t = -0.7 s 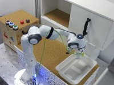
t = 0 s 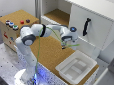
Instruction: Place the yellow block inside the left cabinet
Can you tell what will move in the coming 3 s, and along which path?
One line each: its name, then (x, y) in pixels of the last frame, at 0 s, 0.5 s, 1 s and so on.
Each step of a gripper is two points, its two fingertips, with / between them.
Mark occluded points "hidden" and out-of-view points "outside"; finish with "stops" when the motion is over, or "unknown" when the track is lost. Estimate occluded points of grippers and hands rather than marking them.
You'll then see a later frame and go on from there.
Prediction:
gripper: (75, 46)/(75, 43) (67, 35)/(66, 33) (58, 28)/(56, 26) (53, 21)/(51, 20) (52, 17)/(50, 16) (53, 16)/(51, 15) (53, 15)/(51, 14)

